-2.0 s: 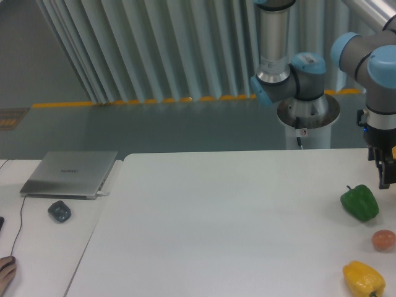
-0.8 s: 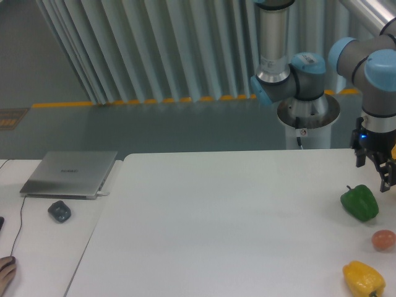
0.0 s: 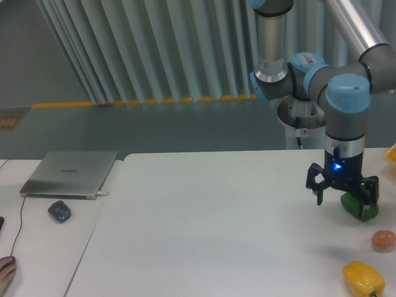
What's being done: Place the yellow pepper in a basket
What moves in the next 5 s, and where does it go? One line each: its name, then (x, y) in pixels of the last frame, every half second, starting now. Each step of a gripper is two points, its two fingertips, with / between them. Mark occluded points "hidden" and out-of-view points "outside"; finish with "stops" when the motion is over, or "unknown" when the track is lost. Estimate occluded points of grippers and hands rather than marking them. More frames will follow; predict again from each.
yellow bell pepper: (364, 280) (364, 280) (364, 280) (364, 280) (364, 280) (364, 280) (364, 280) (364, 280) (364, 281) (351, 265) (328, 232)
gripper: (358, 215)/(320, 204) (362, 229)/(322, 227) (372, 253)/(330, 253) (382, 264)/(340, 265) (392, 271)/(350, 273) (394, 273)/(352, 276) (391, 277)/(349, 279) (388, 280)/(347, 281) (385, 284)/(349, 285) (368, 281)/(344, 281) (335, 237)/(312, 235)

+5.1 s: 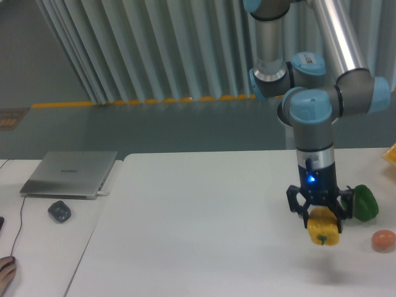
yellow bell pepper: (323, 225) (343, 201) (368, 184) hidden hidden hidden hidden hidden hidden hidden hidden
gripper: (333, 228)/(311, 225) (354, 209)/(334, 203) (382, 188)/(364, 179) outside outside outside outside outside outside outside outside

